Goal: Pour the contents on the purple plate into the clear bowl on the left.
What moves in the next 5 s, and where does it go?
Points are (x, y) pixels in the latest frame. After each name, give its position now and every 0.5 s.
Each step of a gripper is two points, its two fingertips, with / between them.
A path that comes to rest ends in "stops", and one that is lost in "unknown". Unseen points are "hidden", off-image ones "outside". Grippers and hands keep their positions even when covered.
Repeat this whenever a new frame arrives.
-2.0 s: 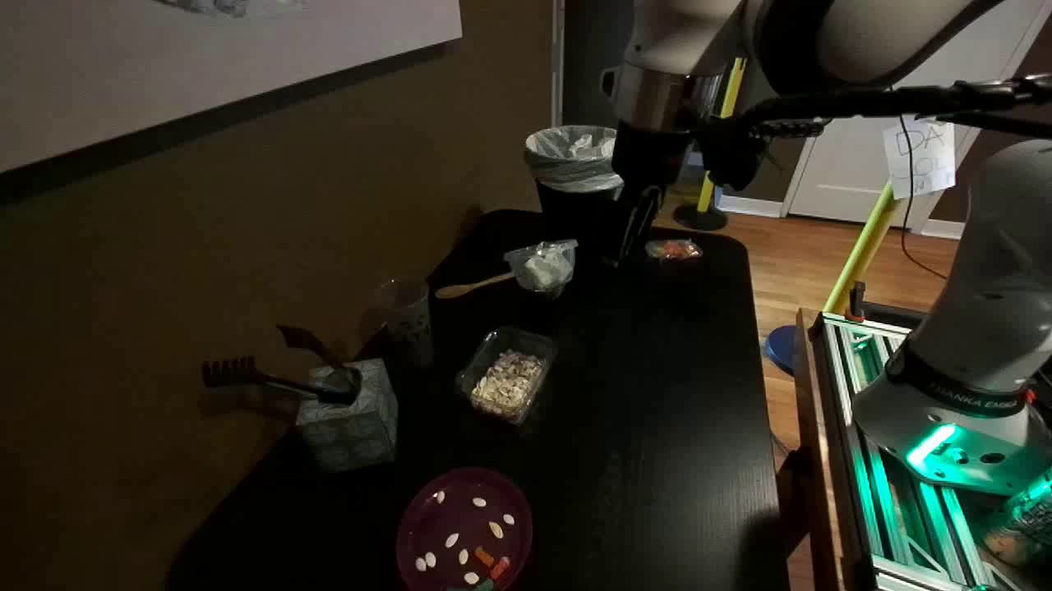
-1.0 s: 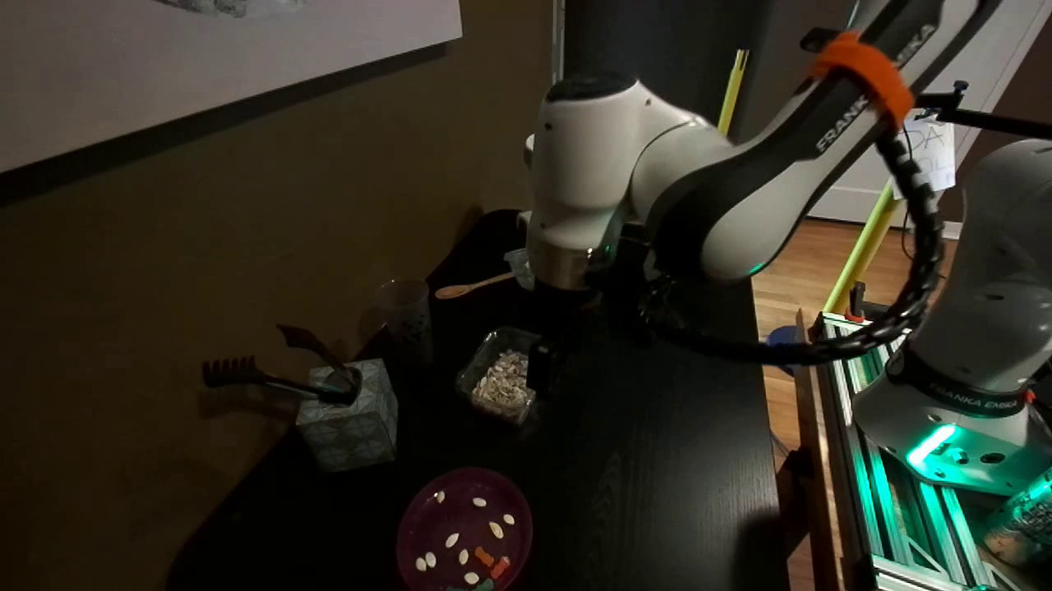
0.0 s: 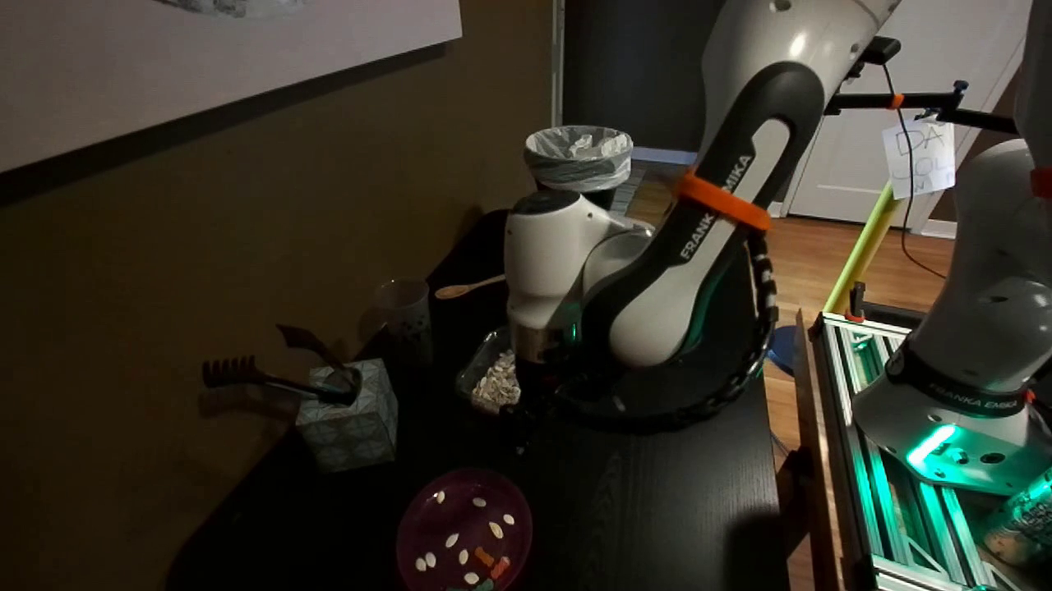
purple plate: (465, 535) (465, 535) (465, 535) (465, 535) (456, 529) (440, 519) (447, 477) (472, 449) (455, 384) (490, 331) (497, 297)
white seeds and colored candies: (470, 552) (470, 552) (470, 552) (470, 551) (461, 545) (445, 535) (452, 496) (476, 471) (455, 405) (492, 349) (496, 322)
gripper: (564, 419)/(525, 456) (566, 452)/(530, 494) (553, 465)/(520, 494) (528, 484)/(517, 492) (510, 495)/(508, 496) (496, 495)/(494, 496) (505, 438)/(504, 438) (530, 427)/(528, 427) (510, 363)/(508, 364) (542, 318)/(541, 318) (547, 304)/(546, 304)

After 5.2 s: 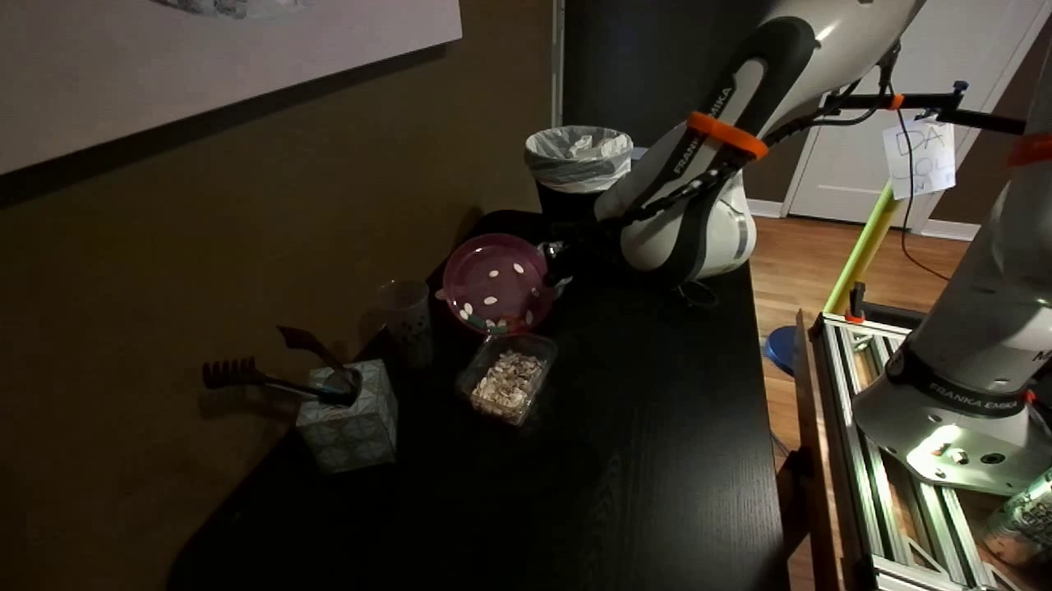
purple plate: (498, 286) (492, 281) (486, 276) (488, 273) (493, 279) (496, 283) (483, 270) (478, 252) (495, 254) (499, 261) (512, 280)
white seeds and colored candies: (495, 314) (489, 312) (482, 310) (484, 308) (491, 319) (497, 328) (485, 315) (483, 321) (508, 371) stops
gripper: (547, 283)/(546, 283) (550, 270)/(548, 270) (532, 268)/(531, 268) (533, 255)/(532, 255) (540, 270)/(539, 270) (546, 271)/(545, 272) (526, 250)/(525, 251) (524, 225)/(523, 226) (544, 235)/(543, 236) (542, 239)/(541, 240) (556, 258)/(554, 259)

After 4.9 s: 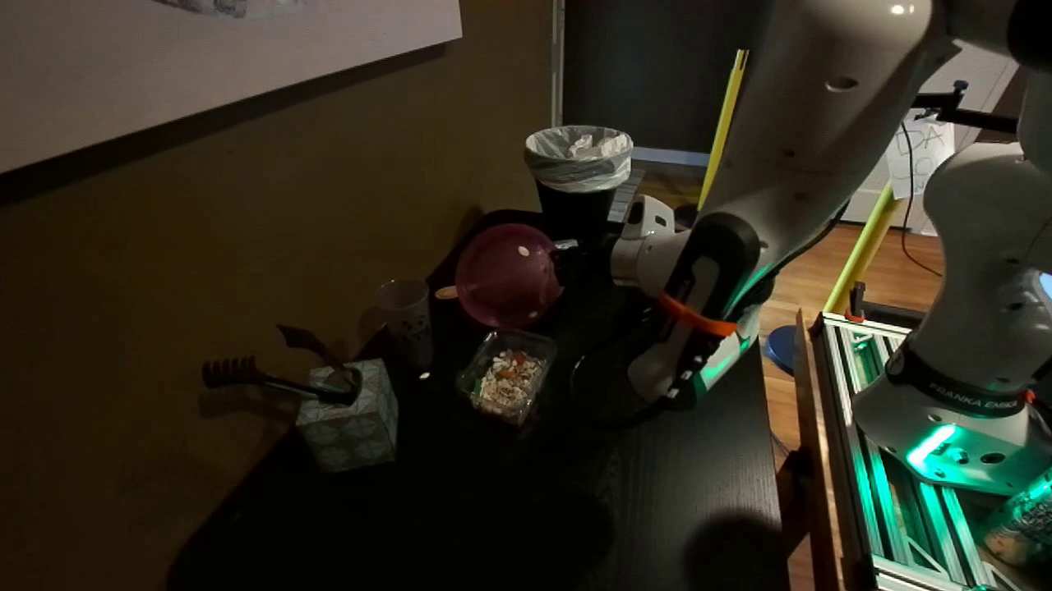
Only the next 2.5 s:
purple plate: (508, 276) (542, 307) (580, 370) (599, 401) (616, 425) (625, 438)
gripper: (553, 258)/(551, 259) (580, 280)/(579, 281) (607, 336)/(606, 337) (655, 373)/(654, 374) (644, 365)/(635, 373) unknown

